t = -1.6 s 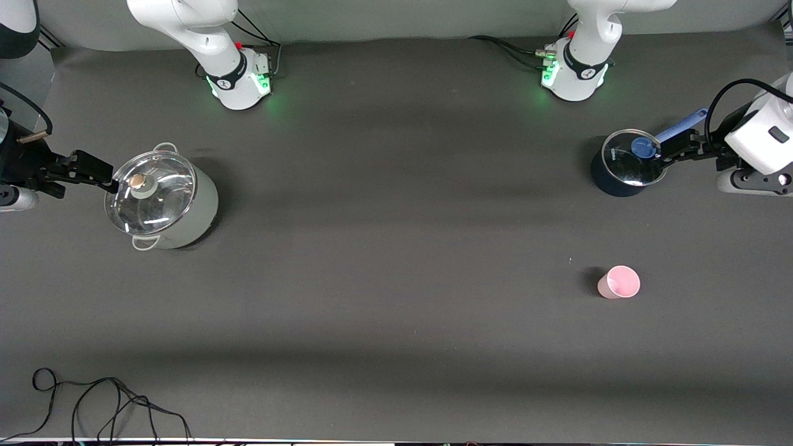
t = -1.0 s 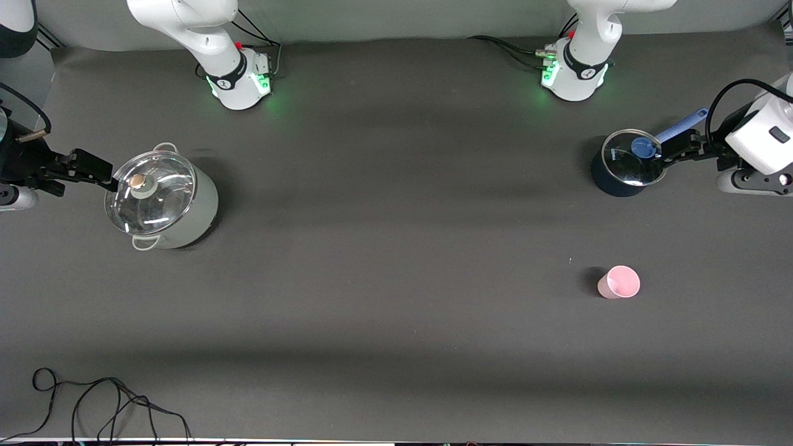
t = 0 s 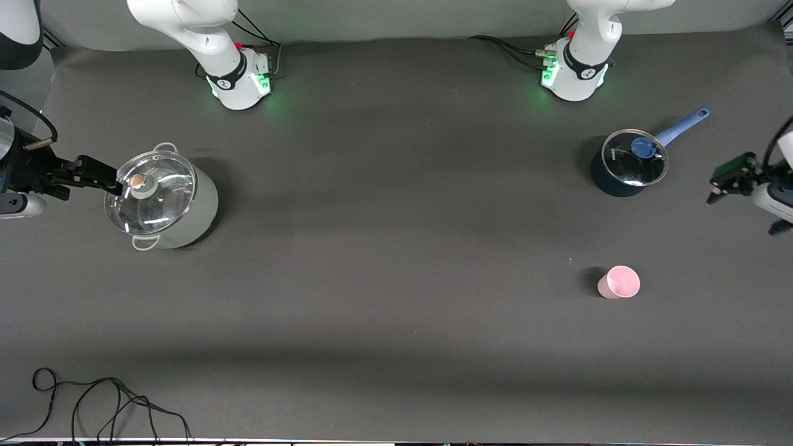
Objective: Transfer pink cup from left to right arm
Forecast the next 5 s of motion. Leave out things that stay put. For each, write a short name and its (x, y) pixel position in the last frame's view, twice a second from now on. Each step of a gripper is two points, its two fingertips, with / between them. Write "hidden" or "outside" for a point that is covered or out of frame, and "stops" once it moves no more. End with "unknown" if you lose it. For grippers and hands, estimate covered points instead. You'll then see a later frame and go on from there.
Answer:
pink cup: (618, 282) (618, 282) (618, 282) (618, 282) (618, 282) (618, 282) (618, 282) (618, 282) (617, 282) (606, 288) (561, 293)
robot's left gripper: (711, 200)/(767, 229) (743, 232)/(787, 271) (728, 259)/(751, 298) (673, 274)/(689, 311) (650, 272)/(666, 306) (636, 260)/(652, 292) (618, 264)/(634, 295) (606, 267)/(623, 299) (600, 273)/(614, 300) (598, 278)/(609, 301) (544, 297)/(560, 320)

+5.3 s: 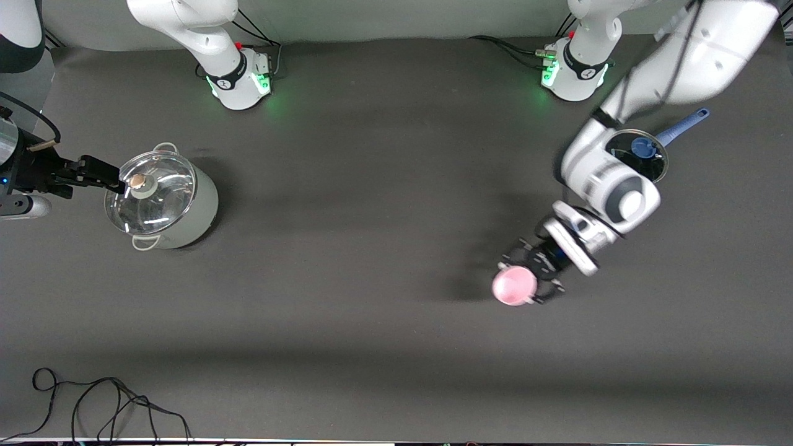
pink cup: (514, 286) (447, 231) (402, 196) (399, 196) (400, 202) (399, 205) (398, 205) (395, 200) (378, 199) (309, 200) (241, 206)
robot's left gripper: (493, 281)/(510, 304) (417, 222)/(436, 247) (385, 192)/(403, 219) (383, 193)/(402, 220) (387, 202)/(405, 228) (385, 203)/(403, 228) (384, 202)/(402, 228) (380, 198)/(397, 223) (384, 195)/(410, 232) (417, 223)/(448, 252) (458, 250)/(491, 273)
robot's right gripper: (73, 193)/(121, 189) (86, 184)/(129, 189) (143, 164)/(166, 191) (225, 145)/(237, 186) (323, 154)/(335, 196) (369, 159)/(391, 194) (378, 173)/(394, 193) (387, 186)/(389, 188) (377, 188)/(379, 190) (301, 194)/(303, 195) (179, 197)/(181, 197)

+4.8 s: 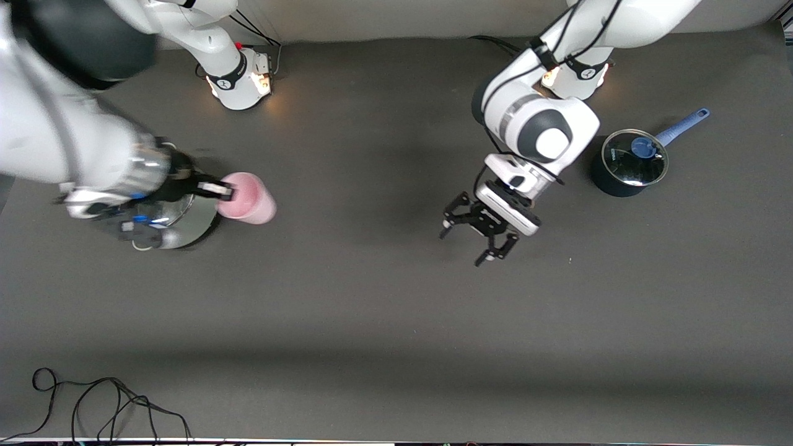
pink cup: (247, 198) (235, 215) (223, 232) (213, 248) (222, 252) stops
robot's left gripper: (442, 240)/(475, 265) (456, 258)/(487, 277) (442, 262)/(455, 258) (458, 261)/(467, 247) (458, 275)/(463, 260) (460, 299)/(451, 274) (452, 275)/(457, 253) (550, 237)/(578, 226) (616, 229)/(655, 231) (659, 214)/(705, 216) (654, 200)/(703, 202)
robot's right gripper: (230, 194)/(232, 194) (151, 205)/(154, 206) (180, 240)/(182, 240) (199, 248)/(201, 248) (211, 250)/(213, 250) (180, 236)/(206, 235) (125, 182)/(166, 183) (102, 175)/(146, 177) (98, 177)/(142, 179) (78, 176)/(120, 181) (85, 161)/(129, 163)

